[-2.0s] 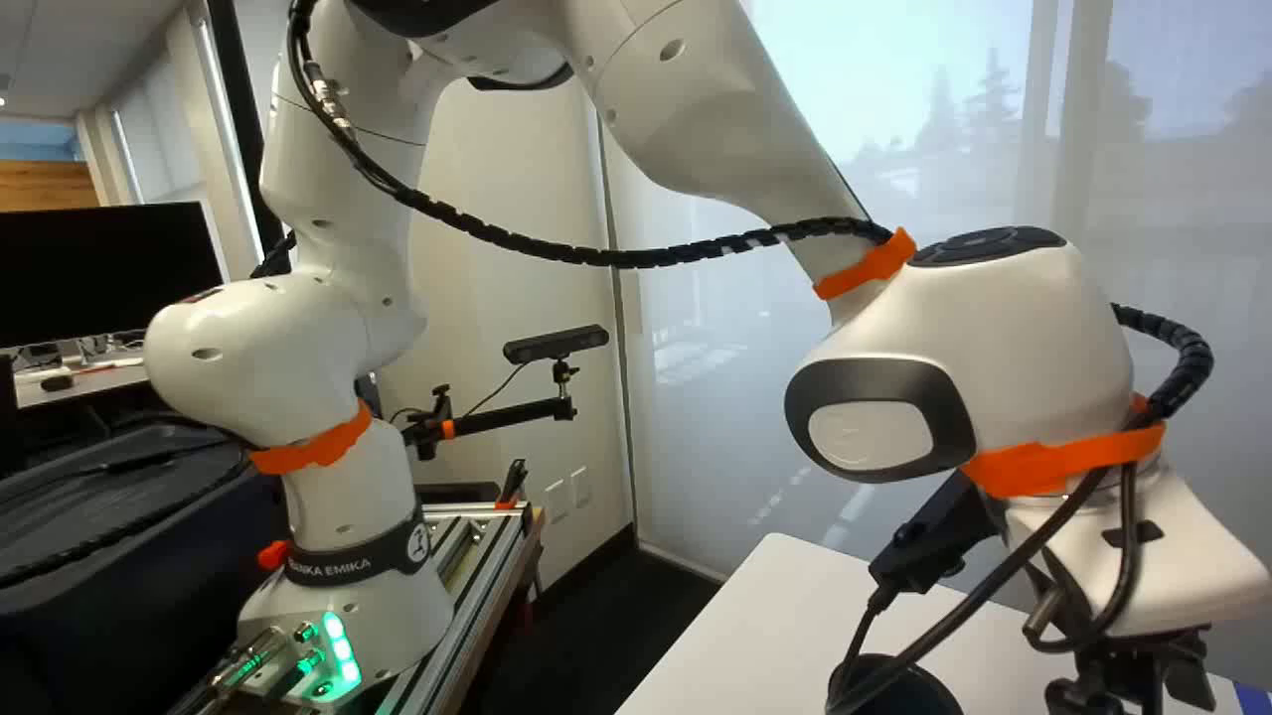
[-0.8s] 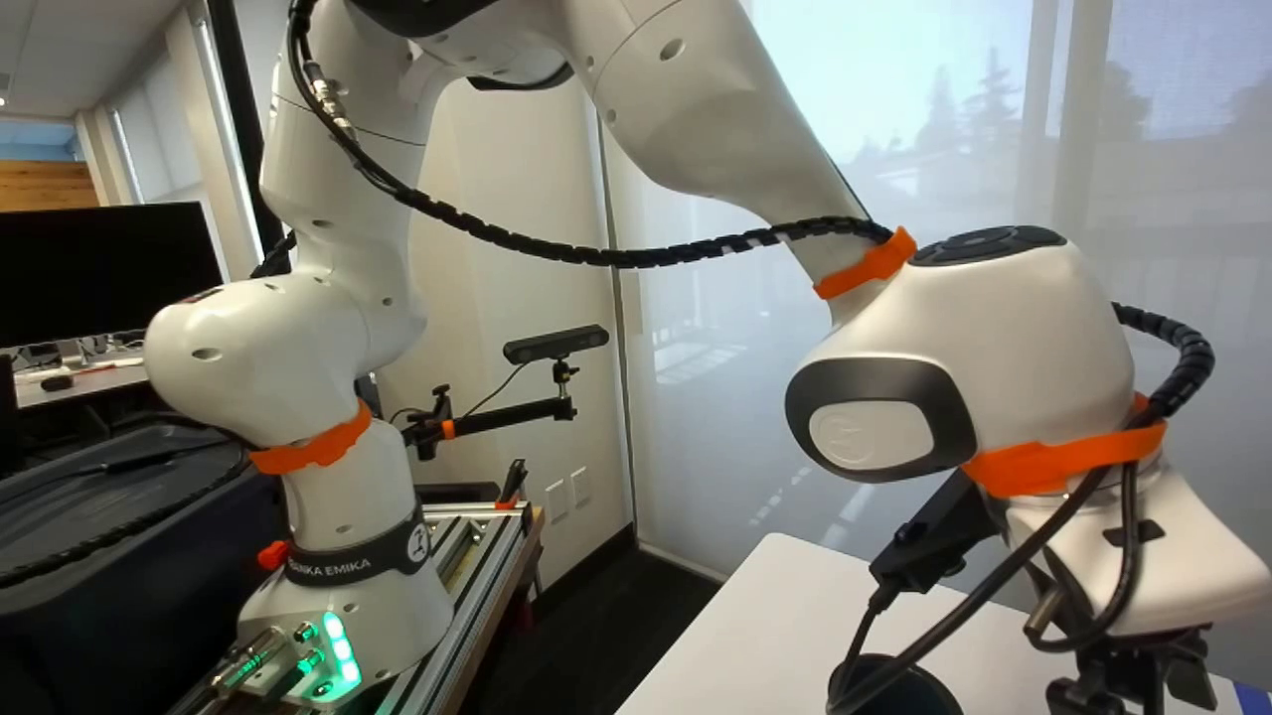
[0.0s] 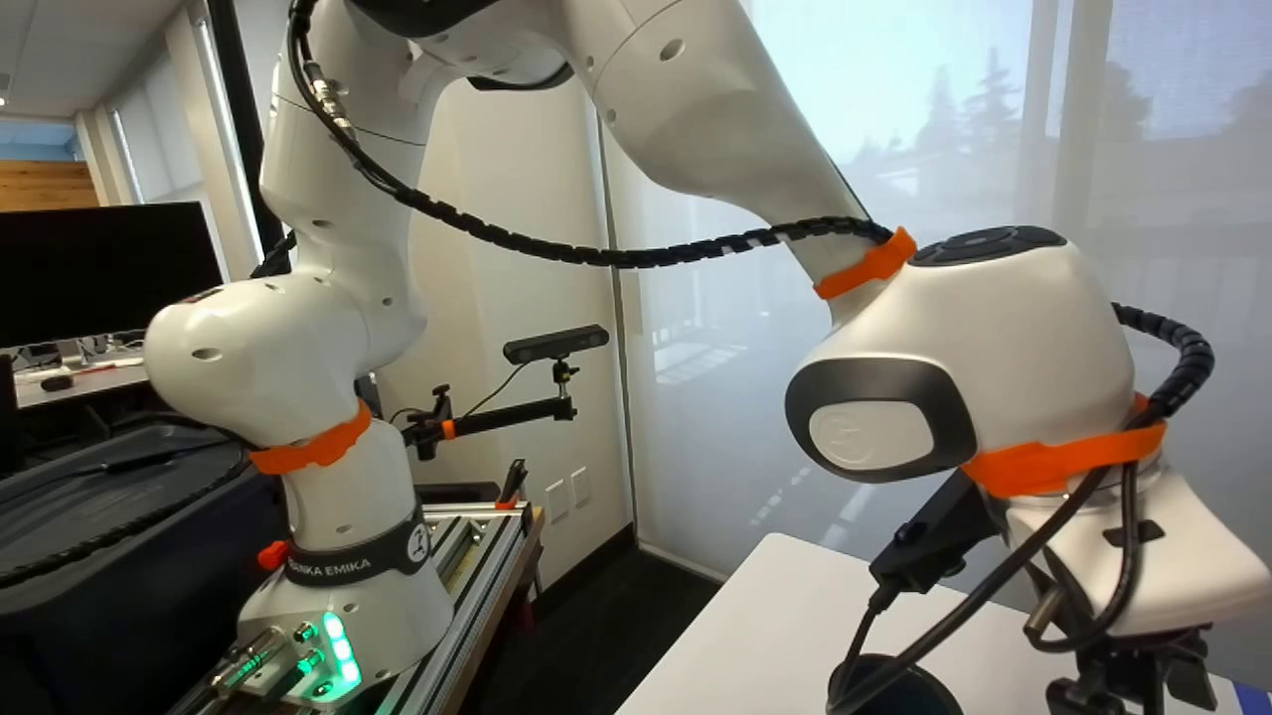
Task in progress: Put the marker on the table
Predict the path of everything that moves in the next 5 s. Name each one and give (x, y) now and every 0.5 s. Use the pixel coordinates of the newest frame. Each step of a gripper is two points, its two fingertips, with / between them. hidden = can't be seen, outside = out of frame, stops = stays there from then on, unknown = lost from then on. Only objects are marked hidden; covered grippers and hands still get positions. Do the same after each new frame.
gripper: outside/(1194, 707) outside/(1181, 700) outside/(1103, 654) outside/(1057, 708) outside outside/(984, 695) outside/(961, 690) outside/(945, 709) outside/(939, 713) outside outside

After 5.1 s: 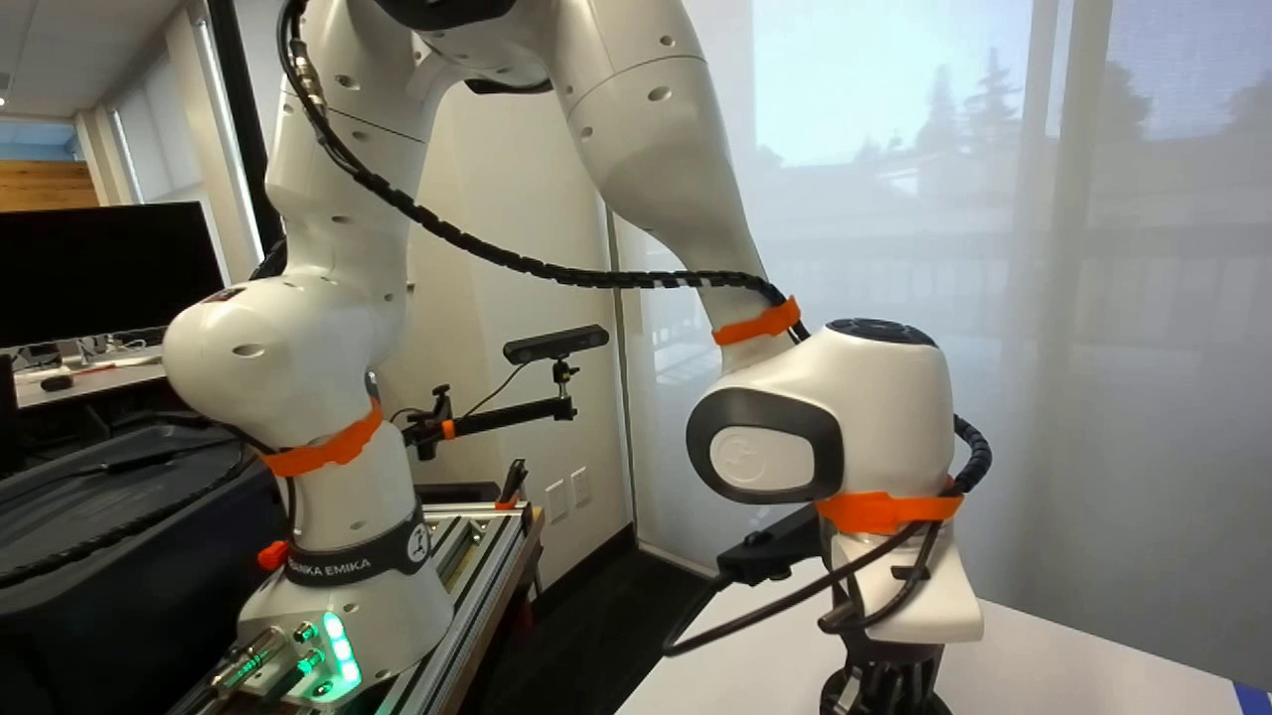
gripper: outside outside outside outside/(911, 684) outside/(897, 685) outside/(896, 688) outside/(889, 687) outside/(877, 686) outside/(879, 707) outside (894, 712)/(894, 710)

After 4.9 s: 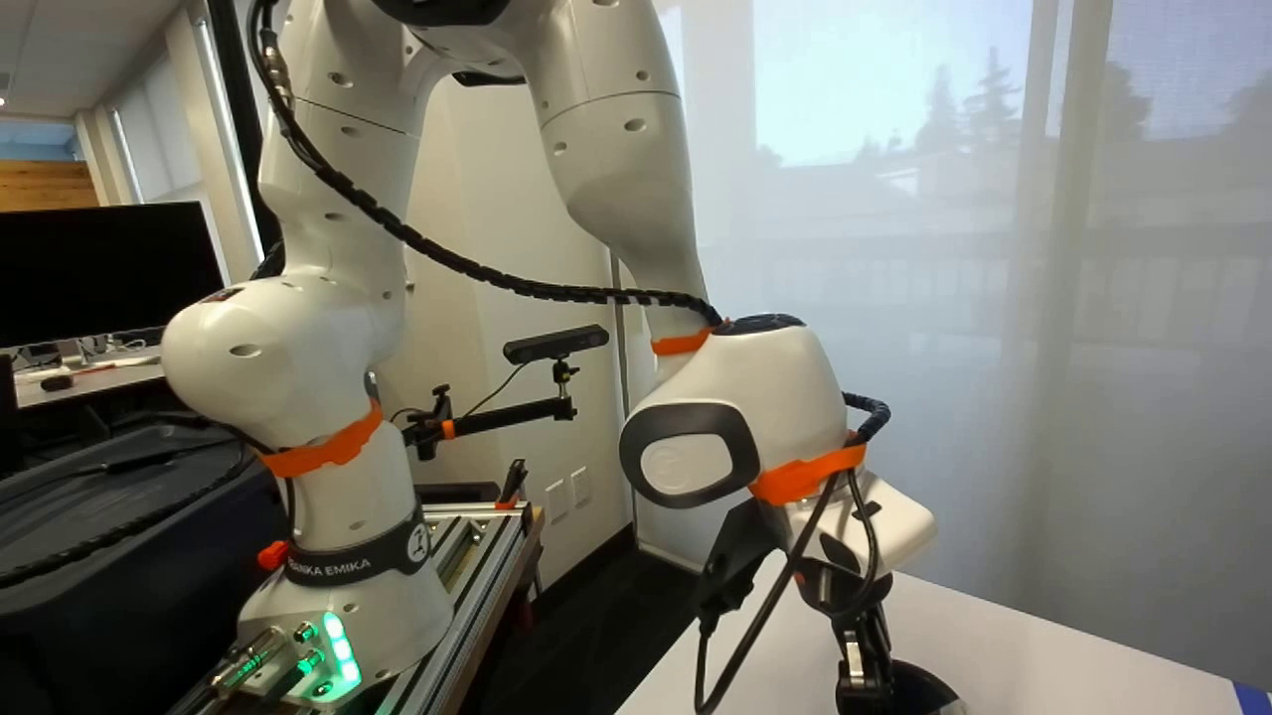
white marker with orange cap: (938, 711) (942, 713) (938, 711) (938, 711) (935, 711) (935, 701) (950, 669) (1033, 653) (1192, 711) hidden hidden
gripper: outside outside/(904, 689) outside/(915, 685) outside/(914, 693) outside outside (971, 688)/(965, 669) (1047, 663)/(1039, 643) outside outside outside

